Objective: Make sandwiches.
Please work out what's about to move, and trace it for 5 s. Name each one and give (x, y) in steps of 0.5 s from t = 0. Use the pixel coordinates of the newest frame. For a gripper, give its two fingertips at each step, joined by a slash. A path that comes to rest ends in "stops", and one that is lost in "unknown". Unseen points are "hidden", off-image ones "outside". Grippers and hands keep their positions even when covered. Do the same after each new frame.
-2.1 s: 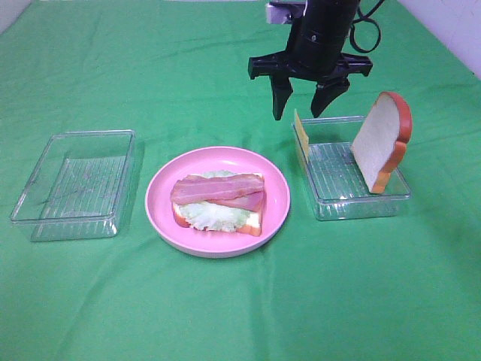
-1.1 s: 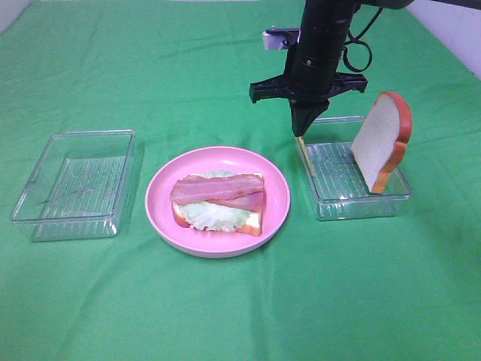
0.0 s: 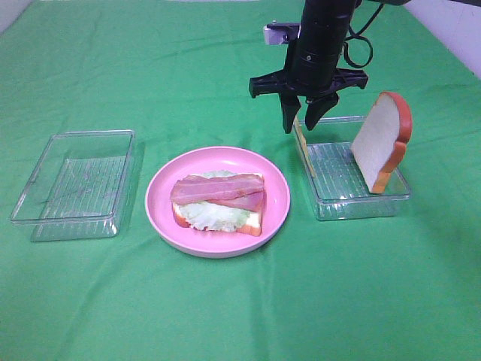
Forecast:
yellow cheese slice: (304, 147) (303, 144) (304, 148) (305, 141) (274, 117) (226, 119) (221, 148) (216, 176) (213, 190) stops
black robot gripper: (287, 133)/(310, 130) (285, 131)/(312, 127) (291, 137)/(308, 134) (298, 125)/(307, 123) (272, 102)/(277, 101) (228, 103)/(238, 102) (222, 128)/(245, 127) (216, 154)/(252, 152) (224, 143)/(269, 137) (281, 78)/(334, 74) (350, 56)/(410, 56)

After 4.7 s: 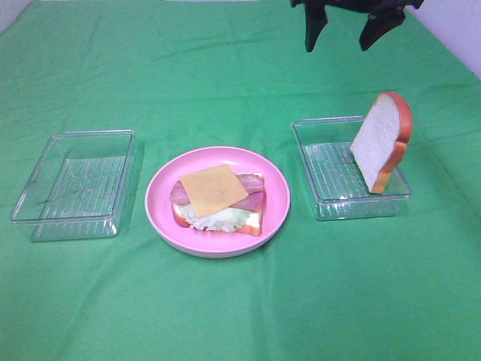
white bread slice: (381, 142) (381, 142) (381, 142) (377, 140) (359, 103) (324, 99) (268, 134) (213, 170) (203, 179) (207, 182) (212, 185)
black robot gripper: (309, 51)/(364, 50) (366, 62)/(429, 63) (365, 123)/(419, 119) (383, 131)/(403, 127) (371, 94)/(392, 90) (337, 91)/(359, 89) (281, 127)/(300, 130) (225, 163)/(242, 170) (228, 172)/(250, 176) (272, 163)/(315, 161) (316, 153)/(380, 145)

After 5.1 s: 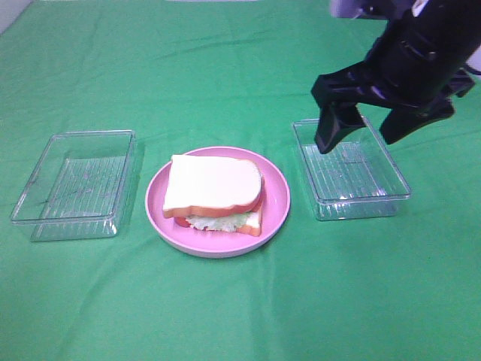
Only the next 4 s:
black robot gripper: (322, 152)/(389, 143) (437, 208)/(479, 199) outside outside outside outside outside outside outside

